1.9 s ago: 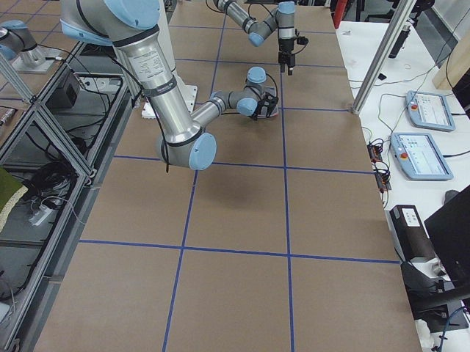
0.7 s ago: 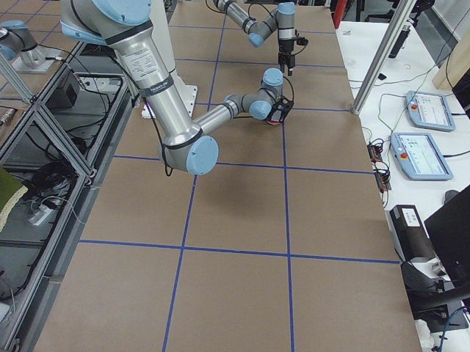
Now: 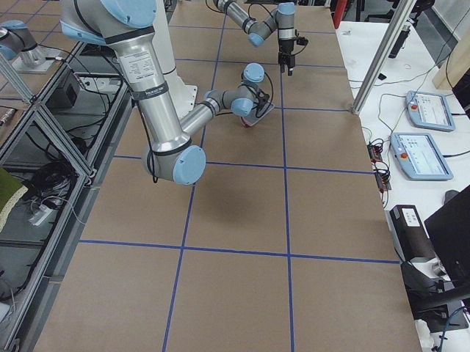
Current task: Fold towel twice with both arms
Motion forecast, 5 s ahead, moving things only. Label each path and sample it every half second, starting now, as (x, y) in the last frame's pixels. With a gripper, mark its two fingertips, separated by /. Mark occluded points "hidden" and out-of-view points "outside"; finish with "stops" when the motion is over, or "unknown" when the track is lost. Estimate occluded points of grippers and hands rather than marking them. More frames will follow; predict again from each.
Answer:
grey and pink towel: (254, 111) (246, 108) (237, 105) (236, 105) (236, 105) (236, 105) (236, 105) (236, 105) (236, 105) (236, 103) (243, 103)
robot's left gripper: (282, 71)/(288, 74) (282, 70)/(289, 73) (280, 68)/(287, 71) (262, 63)/(269, 65) (230, 75)/(238, 79) (213, 85)/(218, 91) (212, 91)/(217, 97) (213, 95)/(217, 100) (215, 97)/(216, 98) (219, 94)/(219, 94) (236, 91)/(236, 91)
robot's right gripper: (238, 104)/(238, 104) (223, 89)/(223, 89) (240, 82)/(235, 90) (269, 92)/(261, 107) (287, 120)/(281, 137) (291, 129)/(285, 146) (291, 129)/(285, 147) (291, 130)/(285, 147) (291, 131)/(285, 148) stops

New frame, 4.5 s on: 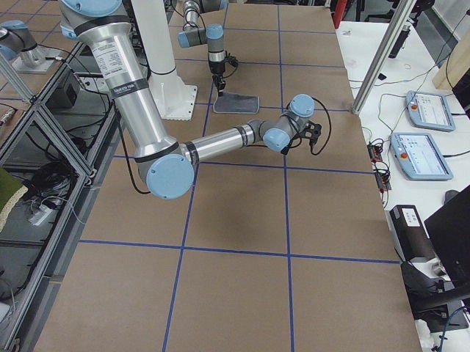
grey and pink towel: (236, 103) (243, 103) (250, 103) (255, 103) (258, 102) (260, 102) stops
robot's left gripper: (220, 94)/(220, 94) (237, 91)/(237, 91) (251, 96)/(251, 96) (258, 94)/(258, 94) (262, 92)/(263, 92) (265, 93)/(265, 93) (268, 95)/(269, 96) (269, 90)/(279, 92) (269, 89)/(281, 90) (266, 91)/(277, 94) (269, 97)/(279, 100)

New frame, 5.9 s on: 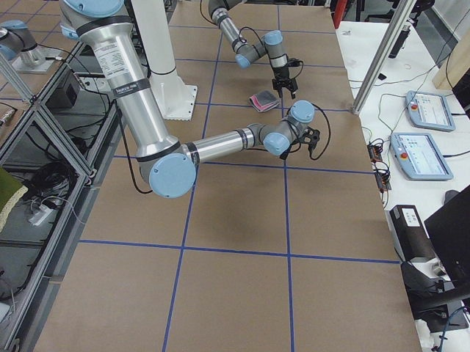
robot's left gripper: (281, 95)/(292, 97) (291, 79)/(303, 81) (290, 48)/(295, 53) (293, 12)/(290, 22) outside/(276, 2) outside/(263, 2) outside outside outside stops
robot's right gripper: (288, 138)/(282, 155) (293, 134)/(288, 151) (302, 144)/(299, 162) (315, 173)/(317, 193) (307, 216)/(309, 241) (265, 225)/(262, 253) (262, 205)/(256, 232) (264, 211)/(259, 239) (263, 218)/(258, 245) (261, 214)/(258, 240) (258, 212)/(255, 236)

